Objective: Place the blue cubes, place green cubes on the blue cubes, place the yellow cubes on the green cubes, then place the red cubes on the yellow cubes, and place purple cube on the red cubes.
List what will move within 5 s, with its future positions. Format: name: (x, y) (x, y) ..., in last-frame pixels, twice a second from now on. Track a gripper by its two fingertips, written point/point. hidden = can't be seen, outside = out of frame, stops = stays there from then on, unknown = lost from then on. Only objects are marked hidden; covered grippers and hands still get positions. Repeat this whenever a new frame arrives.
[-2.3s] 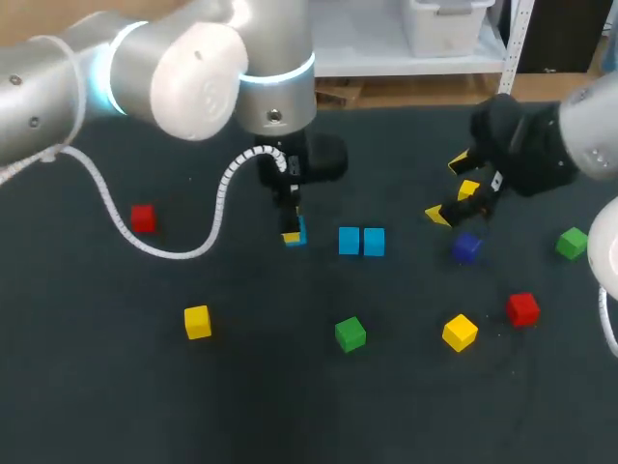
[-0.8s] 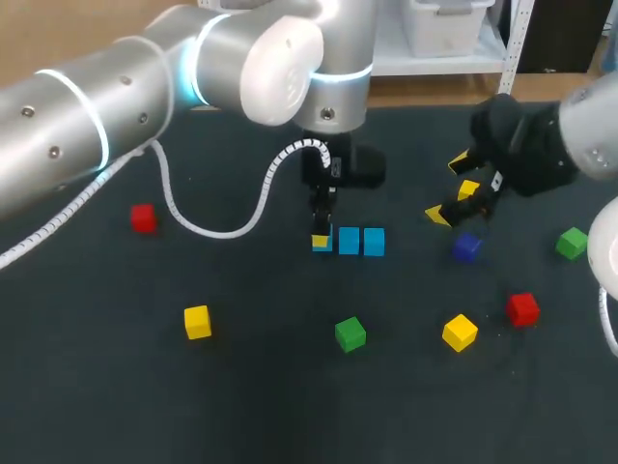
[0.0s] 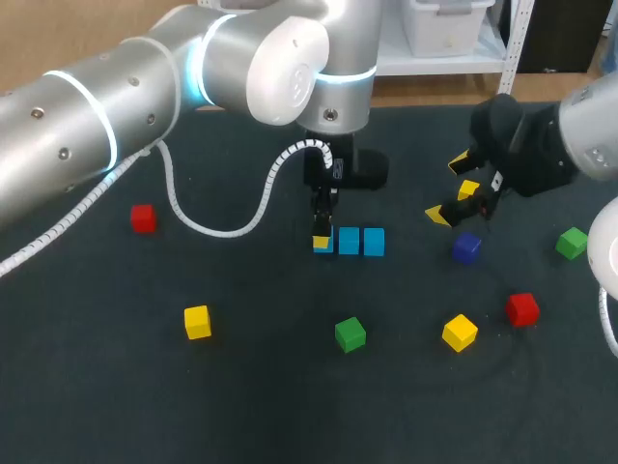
robot's left gripper: (323, 232)/(321, 244) (317, 221)/(317, 253) (319, 223)/(320, 251) (320, 233)/(320, 245) (320, 233)/(319, 245) (322, 233)/(321, 245) (322, 235)/(320, 247) (323, 229)/(319, 255) (321, 219)/(322, 254) (319, 222)/(321, 245) (318, 226)/(320, 248)

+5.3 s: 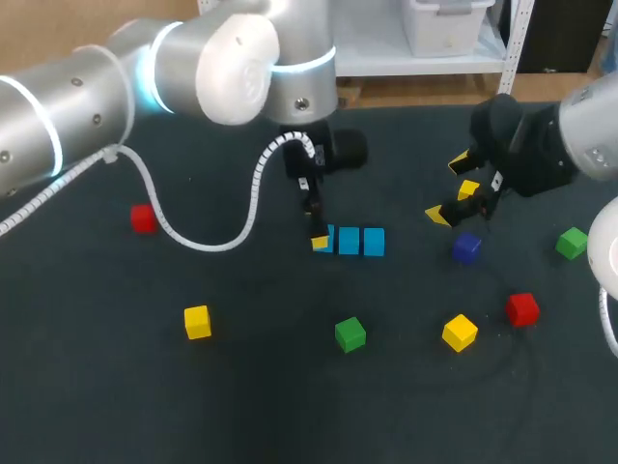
green cube: (351, 334) (351, 334) (351, 334) (351, 334) (351, 334) (351, 334) (351, 334) (351, 334) (334, 306) (314, 270) (302, 240)
robot's left gripper: (314, 212)/(320, 245) (278, 204)/(298, 236) (242, 215)/(271, 248) (270, 235)/(286, 278) (304, 248)/(317, 293) (328, 267)/(347, 312) (337, 292)/(354, 343) (336, 299)/(357, 350) (338, 309)/(347, 331) (304, 264)/(307, 282) (300, 230)/(298, 247)

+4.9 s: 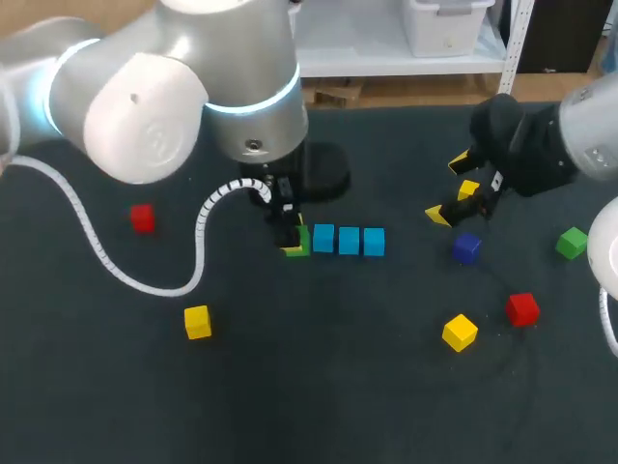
green cube: (297, 241) (316, 236) (325, 222) (329, 223) stops
robot's left gripper: (295, 228)/(294, 246) (317, 223)/(314, 239) (327, 212)/(325, 226) (330, 213)/(329, 227) (331, 212)/(330, 226) (331, 214)/(330, 228) (332, 197)/(333, 234) (301, 159)/(313, 201) (237, 131)/(267, 170) (164, 129)/(207, 159) (142, 121)/(190, 149)

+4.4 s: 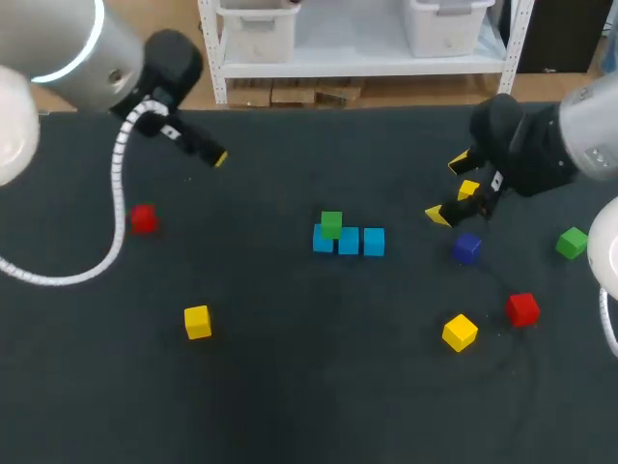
robot's left gripper: (173, 127)/(216, 158) (143, 122)/(191, 149) stops
robot's right gripper: (433, 214)/(454, 170) (433, 214)/(454, 170) (433, 214)/(454, 170) (433, 214)/(454, 170) (453, 194)/(475, 151) (517, 216)/(527, 167) (533, 234)/(546, 187) (549, 240)/(576, 203) (560, 258)/(588, 225) (561, 264)/(590, 235) (572, 255)/(583, 243)

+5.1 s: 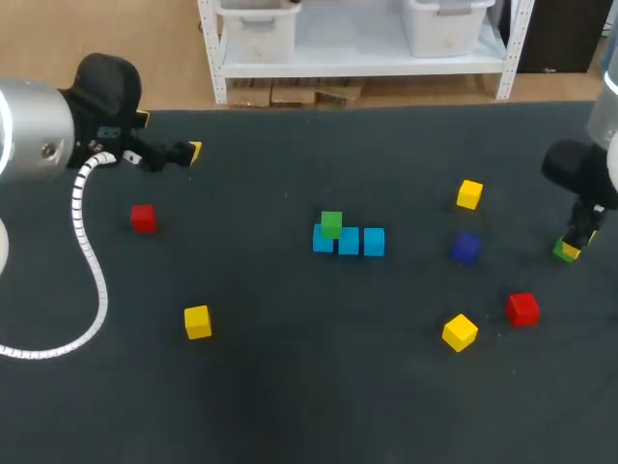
green cube: (570, 246) (539, 224) (479, 206) (428, 218) (386, 226) (373, 227) (365, 230) stops
robot's right gripper: (573, 254)/(582, 244) (544, 234)/(549, 220) (489, 213)/(486, 197) (432, 226)/(427, 210) (396, 233)/(392, 217) (381, 234)/(378, 219) (371, 237)/(369, 222) stops

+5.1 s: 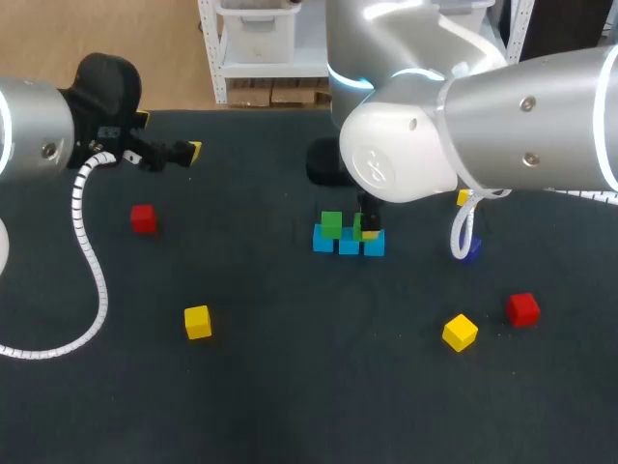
yellow cube: (460, 333) (460, 333) (460, 333) (460, 333) (460, 333) (460, 333) (455, 318) (448, 294) (422, 266) (383, 235) (351, 207)
robot's right gripper: (371, 235)/(369, 219) (373, 245)/(369, 203) (403, 244)/(397, 201) (442, 290)/(430, 243) (488, 333)/(454, 283) (483, 362)/(443, 312) (470, 347)/(441, 307) (459, 319)/(452, 301) (424, 258)/(416, 240) (382, 232)/(376, 214) (352, 215)/(350, 199)

